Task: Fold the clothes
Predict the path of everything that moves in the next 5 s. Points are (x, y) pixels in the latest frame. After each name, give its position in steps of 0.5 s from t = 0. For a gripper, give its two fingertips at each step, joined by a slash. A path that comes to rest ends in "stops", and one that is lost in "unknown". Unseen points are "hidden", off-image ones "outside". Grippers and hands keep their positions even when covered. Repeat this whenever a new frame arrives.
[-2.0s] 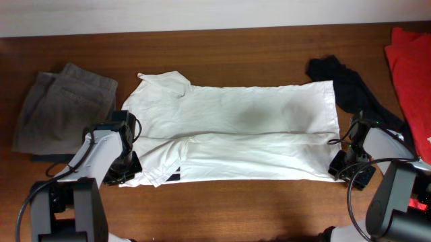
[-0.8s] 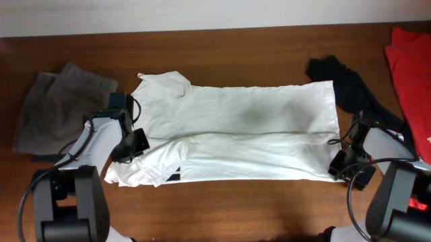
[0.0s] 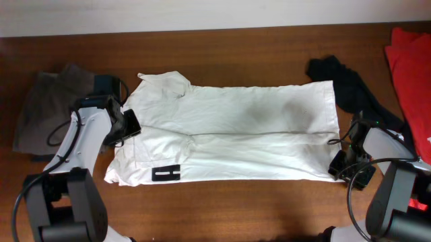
robot's left gripper: (120, 138)/(133, 132) (120, 133)/(134, 128) (118, 81)/(139, 78) (135, 82)/(150, 81) (137, 84)/(151, 83) (139, 82)/(151, 82) (148, 88)/(149, 88) (149, 92)/(149, 92) stops
robot's right gripper: (336, 179)/(352, 188) (339, 166)/(357, 177) (334, 127)/(359, 137) (331, 129)/(357, 138) (332, 130)/(357, 140) (332, 130)/(357, 140) (333, 127)/(358, 136) (323, 102)/(346, 107) (320, 86)/(339, 90) (310, 88)/(328, 91) (313, 80)/(332, 83)

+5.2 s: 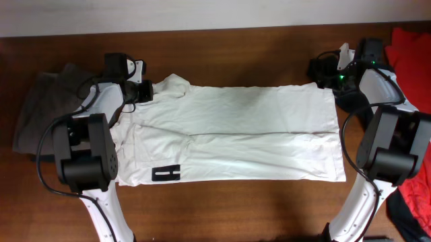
white t-shirt: (226, 132) (226, 132) (226, 132) (226, 132) (225, 136) (224, 143) (222, 149) stops
robot's left gripper: (149, 93)/(149, 93) (149, 93)/(149, 93) (149, 93)/(149, 93) (144, 92)/(144, 92) (138, 89)/(138, 89) (126, 101)/(128, 101) (125, 121)/(126, 121) (117, 131)/(119, 131) (115, 115)/(129, 111) (128, 123)/(139, 120) (124, 124)/(135, 121)
robot's right gripper: (316, 79)/(334, 83) (318, 83)/(332, 85) (325, 85)/(325, 85) (338, 88)/(338, 88) (344, 94)/(344, 94) (347, 111)/(348, 111) (345, 127)/(347, 127) (347, 136)/(348, 137) stops

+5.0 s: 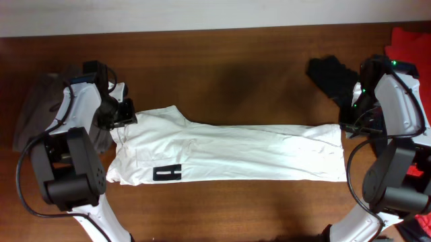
robot's left gripper: (124, 124)/(135, 121) (134, 125)/(140, 123) (134, 123)/(138, 122) (136, 122)/(137, 122) (139, 121)/(143, 120) (141, 122)/(147, 120) (137, 122)/(144, 121) (138, 121)/(138, 121) stops
robot's right gripper: (347, 136)/(350, 137) (347, 136)/(350, 137) (346, 137)/(351, 138) (345, 139)/(350, 140) (345, 139)/(350, 140) (345, 139)/(350, 140) (345, 139)/(350, 140) (342, 142)/(347, 143) (332, 156)/(341, 158) (326, 157)/(327, 157) (330, 154)/(339, 157)

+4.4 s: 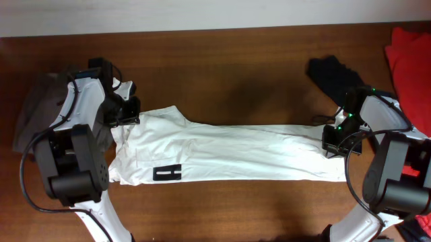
robot's right gripper: (327, 157)/(327, 157) (330, 157)/(335, 158) (327, 148)/(336, 152) (328, 147)/(338, 150) (329, 144)/(341, 148) (336, 147)/(336, 147) (340, 151)/(342, 152) (334, 147)/(343, 152) (332, 146)/(342, 151) (335, 150)/(336, 151) (337, 150)/(339, 151)

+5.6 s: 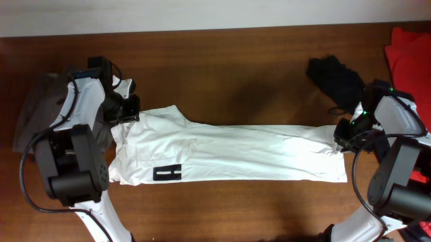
robot's left gripper: (137, 119)/(137, 119) (135, 115)/(135, 115) (122, 121)/(122, 121) (118, 122)/(121, 121) (129, 126)/(133, 125) (132, 131)/(137, 130) (129, 132)/(134, 130) (142, 131)/(142, 131) (139, 129)/(140, 129) (143, 136)/(146, 135) (143, 138)/(146, 137)
robot's right gripper: (337, 149)/(340, 151) (337, 147)/(337, 147) (354, 136)/(355, 136) (360, 139)/(360, 139) stops

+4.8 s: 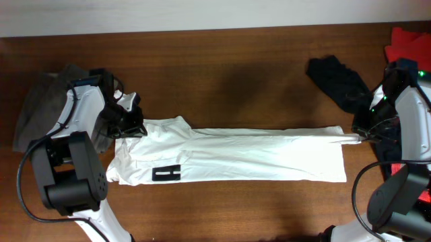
robot's left gripper: (143, 135)/(146, 134) (143, 141)/(146, 140) (140, 132)/(144, 131) (149, 128)/(149, 128) (132, 131)/(132, 131) (120, 129)/(120, 129) (115, 139)/(115, 139) (125, 137)/(125, 137) (126, 146)/(130, 146) (126, 151)/(131, 149) (128, 134)/(132, 134)
robot's right gripper: (360, 139)/(360, 139) (360, 139)/(360, 139) (360, 139)/(360, 139) (360, 139)/(360, 139) (360, 139)/(360, 139) (360, 140)/(360, 140) (363, 142)/(363, 142) (363, 142)/(363, 142) (358, 150)/(358, 150) stops

